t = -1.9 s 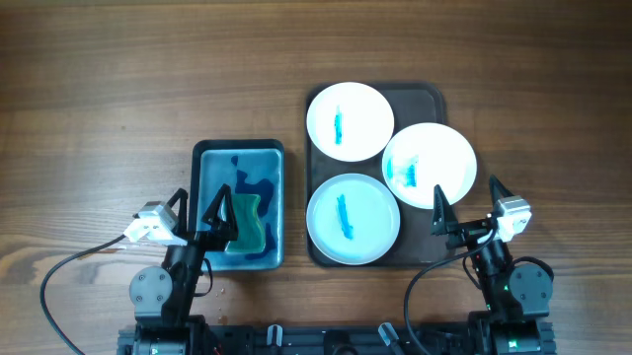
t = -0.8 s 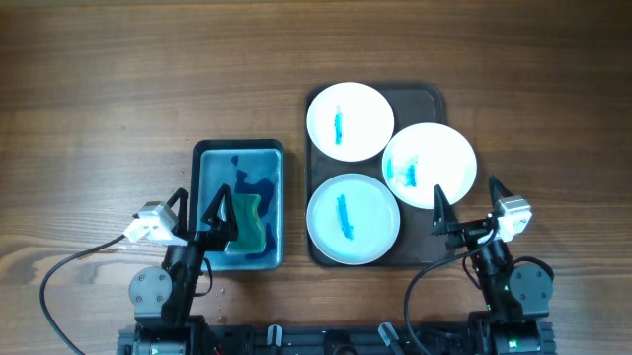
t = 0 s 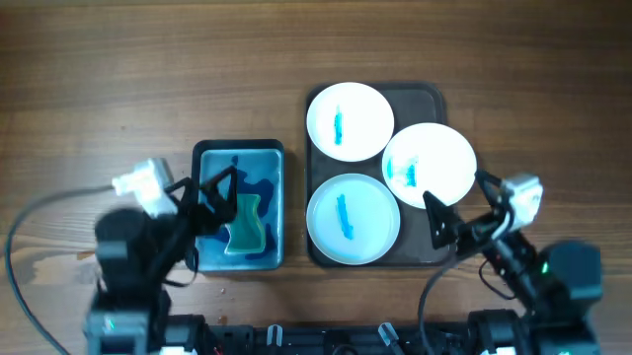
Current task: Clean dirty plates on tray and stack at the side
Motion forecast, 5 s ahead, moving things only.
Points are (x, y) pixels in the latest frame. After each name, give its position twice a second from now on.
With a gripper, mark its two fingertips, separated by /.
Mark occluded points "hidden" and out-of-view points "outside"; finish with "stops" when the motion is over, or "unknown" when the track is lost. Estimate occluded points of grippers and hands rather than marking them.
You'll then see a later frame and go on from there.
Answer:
robot's left gripper: (192, 179)/(232, 169) (206, 172)/(244, 146) (221, 203)/(260, 185) (219, 209)/(256, 192) (237, 219)/(266, 207) (245, 222)/(249, 221) (232, 205)/(254, 196) (238, 204)/(240, 203) (228, 222)/(260, 209) (246, 234)/(247, 234) (228, 221)/(261, 208)
robot's right gripper: (427, 192)/(475, 172) (416, 168)/(452, 167) (387, 221)/(413, 222) (396, 220)/(399, 220) stops

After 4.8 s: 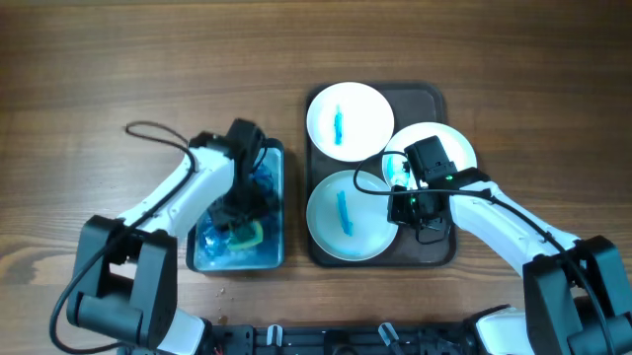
pale blue plate: (353, 215) (353, 215) (353, 215) (355, 208) (354, 206) (353, 204) (354, 199) (358, 195) stops
white plate with blue smears: (429, 166) (429, 166) (429, 166) (434, 160) (434, 159) (434, 159) (437, 157) (441, 154) (445, 152) stops
white plate with one blue streak: (350, 121) (350, 121) (350, 121) (350, 121) (350, 120) (351, 119) (353, 112) (353, 109) stops
green sponge: (244, 226) (243, 227) (243, 228) (307, 184) (322, 185) (325, 197) (375, 191) (358, 186) (341, 180) (380, 179) (353, 170)
robot's left gripper: (233, 229)/(254, 221) (237, 233)/(249, 228) (243, 225)/(243, 225) (295, 173)/(295, 173) (353, 210)/(353, 210) (321, 198)/(321, 198) (377, 197)/(377, 197) (330, 204)/(331, 204) (343, 184)/(343, 184) (388, 186)/(391, 185) (347, 171)/(347, 171)

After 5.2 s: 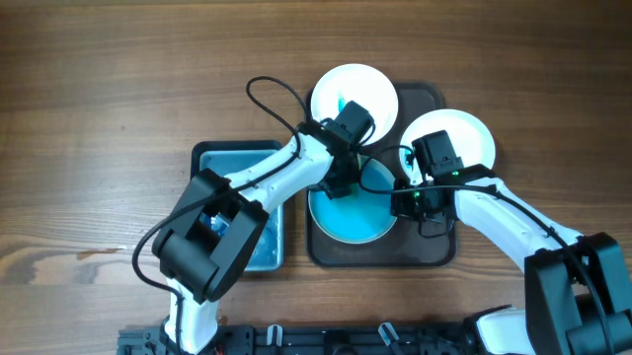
pale blue plate: (353, 199) (354, 210) (355, 210) (354, 208) (353, 205) (353, 204) (356, 206) (334, 194) (293, 173) (253, 152) (252, 154)
green sponge: (344, 178) (342, 194) (371, 210) (346, 203) (320, 197) (266, 203) (235, 211) stops
robot's left gripper: (336, 181)/(336, 181) (344, 199)/(344, 199) (374, 220)/(375, 220) (335, 223)/(335, 223) (329, 198)/(329, 198) (243, 189)/(243, 188) (223, 217)/(242, 206) (163, 190)/(202, 154) (130, 199)/(164, 155) stops
robot's right gripper: (397, 208)/(398, 208) (398, 210)/(398, 210) (399, 210)/(399, 210) (396, 210)/(396, 210) (396, 210)/(396, 210) (396, 209)/(397, 209) (397, 209)/(397, 209) (396, 183)/(396, 183) (320, 155)/(320, 155) (306, 143)/(306, 143) (293, 145)/(293, 145)

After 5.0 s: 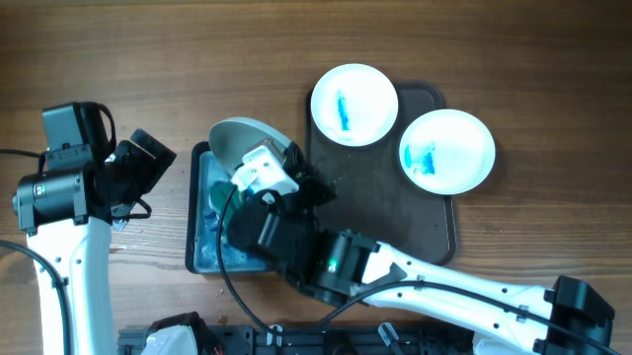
pale blue plate: (252, 154) (244, 159) (243, 159) (250, 156) (300, 141) (455, 104) (537, 162) (539, 175) (520, 177) (501, 179) (501, 179)
white plate with blue smears: (447, 151) (447, 151) (447, 151) (447, 151) (447, 151) (447, 151) (447, 151) (445, 151) (442, 152) (439, 153) (429, 158)
robot's right gripper: (293, 145)/(293, 145) (282, 151)/(282, 151) (280, 153)/(280, 153) (280, 151)/(281, 150) (318, 129)/(318, 129) (511, 128)/(511, 128) (598, 198)/(598, 198) (536, 212)/(537, 213) (525, 186)/(540, 199) (474, 157)/(493, 167) (477, 179)/(478, 180)

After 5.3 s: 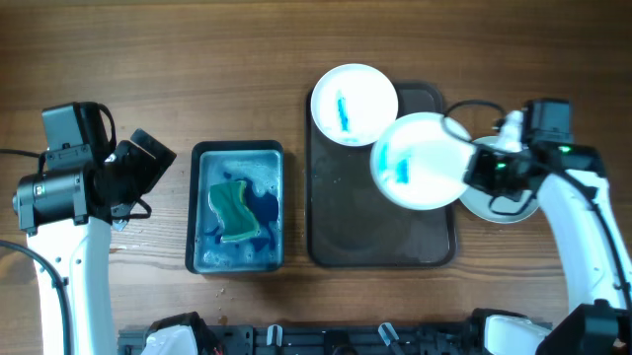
white plate with blue smears: (423, 161) (374, 204) stops
green sponge: (233, 211) (233, 211) (234, 212) (237, 217) (238, 218) (237, 217) (234, 220) (237, 226) (243, 212) (251, 183) (296, 183)
robot's left gripper: (130, 199)/(164, 155) (136, 198)/(169, 154) (190, 202)/(227, 182) (235, 221)/(244, 217) (228, 216)/(245, 209) (222, 197)/(226, 196) (207, 196)/(238, 184) (226, 227)/(239, 221) (230, 205)/(230, 205) (242, 174)/(242, 174) (303, 157)/(303, 157)
robot's right gripper: (465, 176)/(465, 176) (417, 210)/(418, 210) (416, 192)/(429, 193) (419, 187)/(431, 189) (419, 188)/(431, 190) (419, 189)/(431, 190) (419, 189)/(431, 191) (419, 189)/(431, 191) (421, 195)/(437, 200) (412, 197)/(427, 201) (414, 203)/(414, 203)

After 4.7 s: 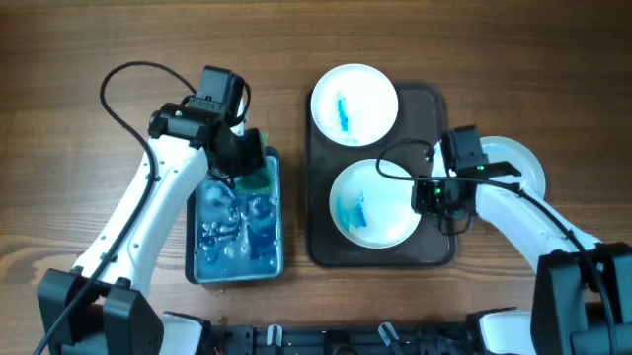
green sponge: (254, 172) (324, 190) (356, 199) (356, 195) (383, 197) (359, 197) (346, 199) (349, 205) (353, 211) (314, 194) (246, 186)
robot's left gripper: (255, 163)/(255, 163) (342, 175)/(342, 175) (357, 202)/(357, 202) (348, 190)/(348, 190) (396, 203)/(396, 203) (357, 210)/(357, 210) (358, 185)/(358, 185) (399, 207)/(399, 207) (347, 209)/(347, 209) (321, 180)/(321, 180) (233, 184)/(233, 184)

